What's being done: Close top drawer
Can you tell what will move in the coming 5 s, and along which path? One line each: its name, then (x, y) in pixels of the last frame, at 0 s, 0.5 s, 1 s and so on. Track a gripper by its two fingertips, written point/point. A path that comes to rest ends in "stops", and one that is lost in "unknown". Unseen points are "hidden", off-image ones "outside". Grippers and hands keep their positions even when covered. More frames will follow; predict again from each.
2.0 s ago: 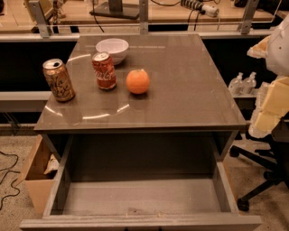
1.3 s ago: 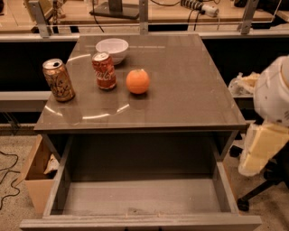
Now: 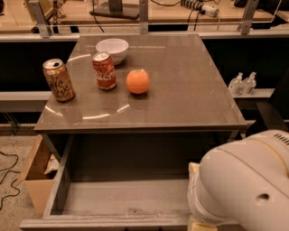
gray top drawer: (141, 181) (141, 181) (141, 181) (141, 182) (141, 186) (142, 188) (141, 189) (141, 182) (142, 176) (142, 171) (142, 166)
robot gripper with yellow fingers: (191, 166)/(193, 229) outside outside outside outside outside outside (182, 206)/(179, 228) (182, 200)/(179, 221) (181, 191)/(179, 210) (182, 183)/(180, 200)

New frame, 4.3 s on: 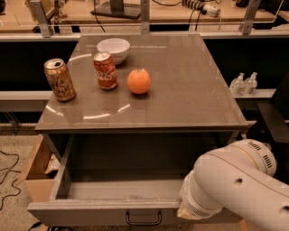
gray top drawer: (142, 172) (142, 168) (142, 164) (141, 161) (141, 159) (141, 157) stops
robot gripper with yellow fingers: (181, 194)/(179, 214) (182, 186)/(180, 203) (184, 180)/(182, 196) (189, 176)/(187, 190) (198, 168)/(196, 179) (204, 163)/(202, 171) (219, 155)/(217, 164) (237, 150)/(236, 158) (234, 171)/(233, 179) (220, 191)/(218, 199) (194, 200)/(193, 208)

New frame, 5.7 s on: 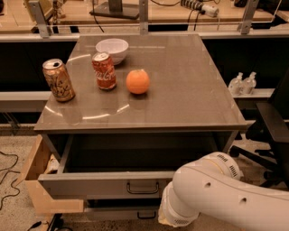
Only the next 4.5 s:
gray top drawer: (141, 157) (141, 156) (141, 152) (141, 147) (141, 143) stops
robot gripper with yellow fingers: (161, 212)/(159, 220) (158, 201)/(157, 209) (162, 194)/(161, 202) (171, 190)/(169, 197) (179, 185)/(177, 192) (193, 190)/(192, 196) (202, 189)/(200, 195) (203, 183)/(201, 188) (195, 174)/(194, 179) (190, 169)/(188, 174)

